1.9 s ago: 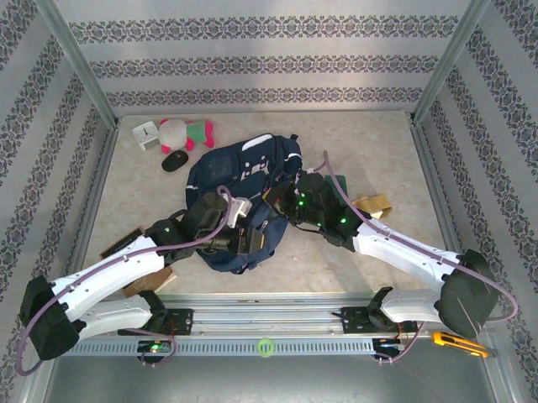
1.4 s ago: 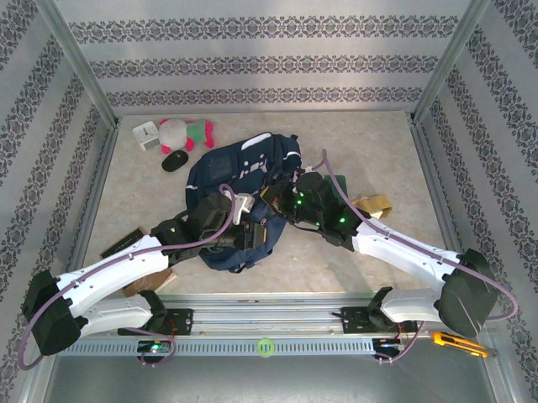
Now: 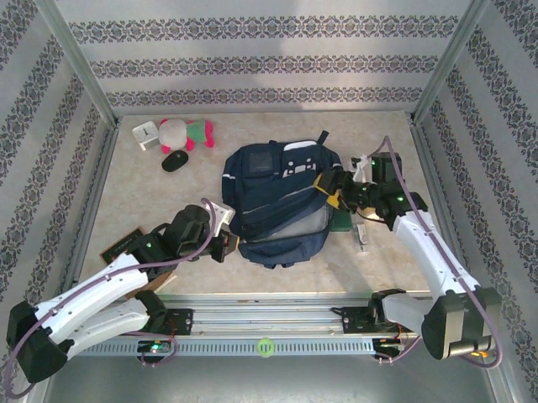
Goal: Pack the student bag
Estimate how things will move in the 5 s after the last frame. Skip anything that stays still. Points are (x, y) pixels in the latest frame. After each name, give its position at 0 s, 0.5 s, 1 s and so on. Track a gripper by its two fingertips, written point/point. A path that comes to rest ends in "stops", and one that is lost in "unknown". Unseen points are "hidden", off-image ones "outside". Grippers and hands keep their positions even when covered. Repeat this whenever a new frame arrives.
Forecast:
navy blue backpack: (282, 201) (283, 203) (283, 204) (283, 204) (284, 203) (284, 203) (284, 203) (284, 203) (285, 204) (288, 207) (289, 210)
robot's left gripper: (238, 239)/(238, 239) (239, 238)/(244, 241) (230, 258)/(243, 262) (240, 257)/(252, 261) (243, 252)/(243, 252) (239, 246)/(250, 254) (243, 238)/(253, 252) (251, 236)/(253, 237) (241, 234)/(241, 234) (226, 228)/(226, 228) (204, 205)/(220, 205)
robot's right gripper: (314, 184)/(322, 194) (305, 224)/(320, 216) (280, 249)/(285, 231) (274, 254)/(276, 234) (265, 254)/(266, 244) (266, 251)/(266, 251) (267, 249)/(267, 249) (268, 249)/(268, 249) (271, 249)/(271, 249) (293, 264)/(293, 264) (289, 254)/(289, 254)

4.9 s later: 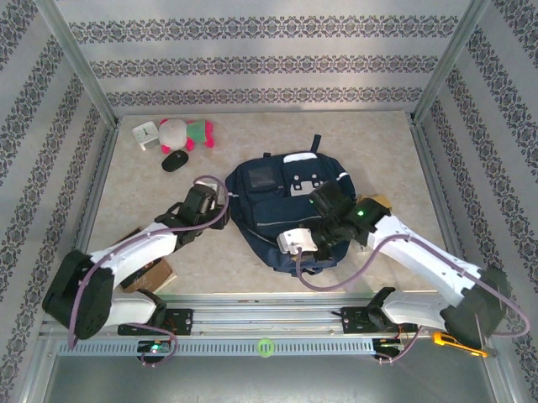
navy blue backpack: (290, 210) (283, 210) (276, 210) (269, 210) (261, 205) (254, 197) stops
orange and black book: (138, 264) (138, 264) (138, 264) (138, 264) (138, 264) (138, 264) (140, 261) (147, 254) (160, 247) (170, 241) (171, 240)
robot's left gripper: (212, 210)/(224, 211) (178, 196)/(200, 193) (191, 200)/(210, 198) (205, 212)/(221, 207) (156, 224)/(176, 204) (117, 253)/(131, 224) (107, 279)/(114, 250) (123, 269)/(128, 243) (142, 259)/(151, 234) (149, 255)/(158, 234) (150, 250)/(159, 229)
robot's right gripper: (292, 256)/(292, 256) (265, 243)/(265, 243) (255, 255)/(249, 239) (299, 215)/(314, 214) (289, 197)/(304, 199) (268, 192)/(284, 191) (269, 199)/(285, 195) (260, 200)/(276, 195) (190, 219)/(205, 213) (182, 229)/(194, 224) (190, 229)/(196, 227)

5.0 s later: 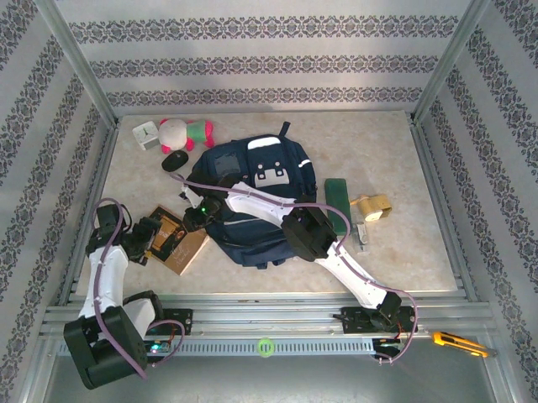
orange and black book: (171, 240) (171, 240) (168, 239) (169, 233) (170, 225) (187, 195) (205, 165) (217, 168) (234, 188) (249, 216) (258, 209)
robot's left gripper: (150, 250)/(159, 229) (149, 263)/(159, 243) (153, 255)/(163, 235) (152, 245)/(160, 229) (163, 232)/(166, 228) (162, 205)/(165, 203) (198, 169)/(199, 169) (210, 166)/(210, 167) (194, 162)/(209, 179) (219, 194)/(227, 223) (237, 212)/(237, 216)
robot's right gripper: (190, 229)/(196, 227) (191, 229)/(196, 227) (191, 230)/(194, 229) (192, 228)/(195, 227) (192, 228)/(195, 227) (198, 200)/(212, 196) (233, 178)/(248, 173) (227, 174)/(232, 172) (253, 197)/(254, 195) (265, 228)/(265, 225) (280, 218)/(283, 202)

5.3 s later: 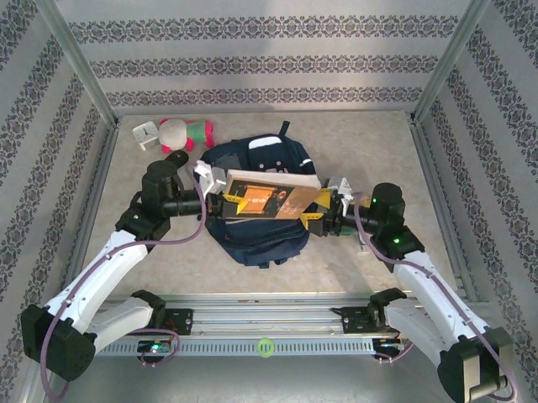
orange and black book: (271, 195) (277, 191) (320, 184) (342, 186) (349, 194) (347, 202) (302, 207) (279, 190) (262, 176) (262, 176) hidden
robot's left gripper: (246, 196)/(247, 200) (254, 190)/(254, 194) (258, 193)/(267, 217) (269, 205)/(277, 229) (273, 208)/(273, 209) (271, 173)/(271, 173) (268, 165)/(269, 165) (269, 164)/(269, 164) (269, 164)/(270, 164) (263, 160)/(264, 160) (261, 171)/(264, 172)
robot's right gripper: (300, 215)/(307, 198) (292, 202)/(293, 199) (340, 182)/(342, 182) (347, 197)/(349, 198) (349, 207)/(351, 208) (354, 209)/(356, 212) (304, 219)/(305, 221) (276, 193)/(278, 196) (261, 177)/(262, 179) (263, 184)/(269, 197) (283, 198)/(291, 210)

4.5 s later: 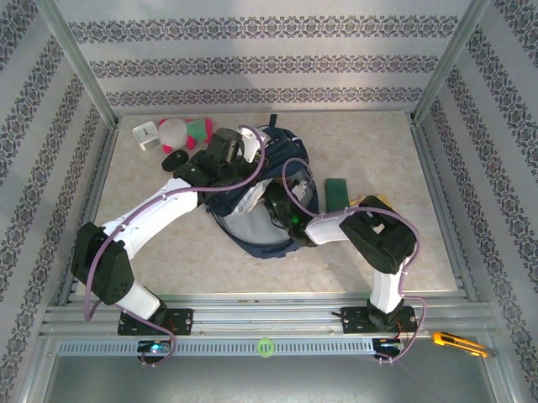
navy blue backpack: (259, 190) (259, 190) (258, 191) (259, 185) (260, 179) (256, 176) (247, 175) (239, 173) (239, 176) (245, 182) (249, 184)
robot's left gripper: (264, 160)/(264, 160) (262, 170)/(264, 172) (212, 172)/(230, 173) (186, 204)/(204, 198) (195, 208)/(212, 207) (215, 206)/(225, 208) (236, 208)/(236, 208) (256, 223)/(257, 225) (239, 202)/(250, 227) (244, 214)/(247, 226) (247, 227)/(247, 227)
robot's right gripper: (262, 184)/(269, 197) (282, 197)/(290, 210) (273, 212)/(291, 208) (262, 257)/(265, 241) (282, 219)/(282, 218) (289, 211)/(289, 210) (283, 207)/(284, 206) (268, 210)/(268, 209) (275, 215)/(275, 214) (282, 223)/(281, 222) (270, 227)/(277, 210)

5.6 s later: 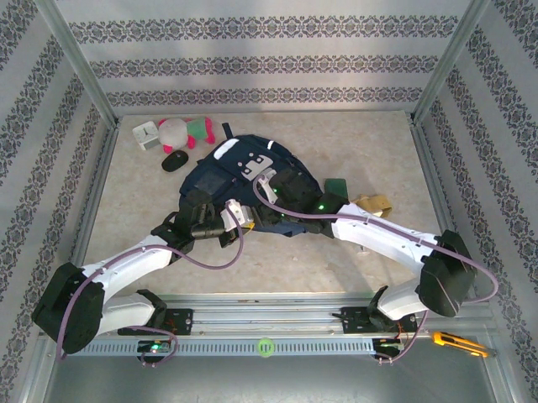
robot's right gripper: (254, 211)/(270, 200) (270, 207)/(273, 206) (288, 207)/(288, 207) (279, 204)/(293, 202) (266, 199)/(282, 205) (262, 194)/(278, 200) (257, 204)/(271, 203) (263, 208)/(267, 207) (268, 208)/(268, 208) (284, 212)/(284, 212) (283, 217)/(284, 217)

